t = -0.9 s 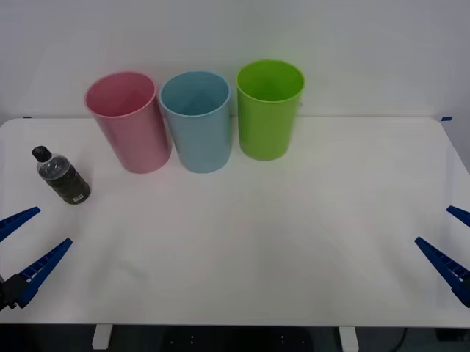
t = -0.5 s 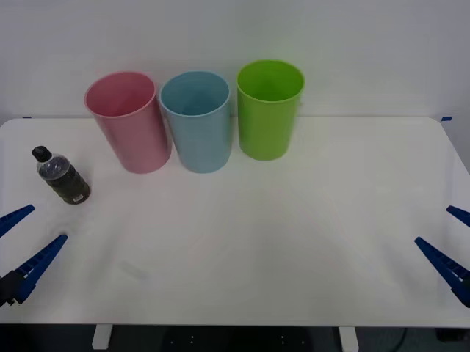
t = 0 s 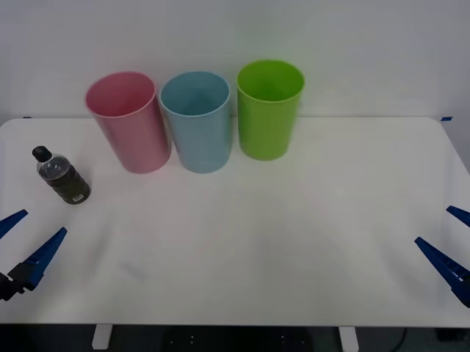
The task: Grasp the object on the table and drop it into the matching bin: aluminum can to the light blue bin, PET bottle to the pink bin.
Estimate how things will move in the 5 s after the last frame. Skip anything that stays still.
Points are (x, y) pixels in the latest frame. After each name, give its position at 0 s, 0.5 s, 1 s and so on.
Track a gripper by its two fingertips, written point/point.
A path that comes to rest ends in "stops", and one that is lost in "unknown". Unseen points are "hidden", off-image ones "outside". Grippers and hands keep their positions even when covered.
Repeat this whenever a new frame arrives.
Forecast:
PET bottle with black cap: (63, 177) (63, 177) (63, 177) (63, 177) (63, 177) (63, 177) (63, 177) (63, 177) (55, 172) (37, 150) (15, 121)
robot's left gripper: (61, 229)/(23, 214) (64, 225)/(23, 220) (57, 218)/(14, 220) (63, 199)/(23, 203) (73, 183)/(34, 187) (79, 172)/(40, 175) (79, 171)/(46, 174) (68, 173)/(61, 174) (64, 170)/(57, 171) (45, 154)/(37, 155) (15, 114)/(8, 115)

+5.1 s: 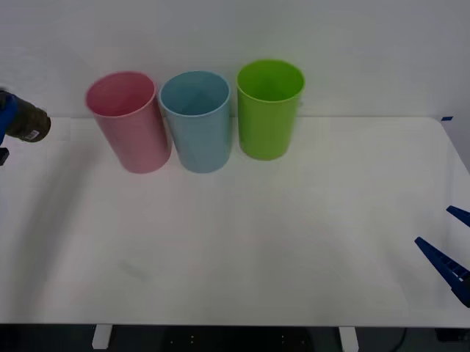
PET bottle with black cap: (10, 113) (4, 73) (35, 48) (63, 43) (81, 43) (103, 69) (129, 114) (139, 131) stops
robot's left gripper: (3, 100)/outside outside (40, 39)/(32, 39) (83, 35)/(75, 34) (95, 38)/(85, 37) (113, 40)/(72, 36) (103, 46)/(64, 44) (65, 68)/(28, 67) (28, 116)/outside (11, 172)/outside (14, 212)/outside

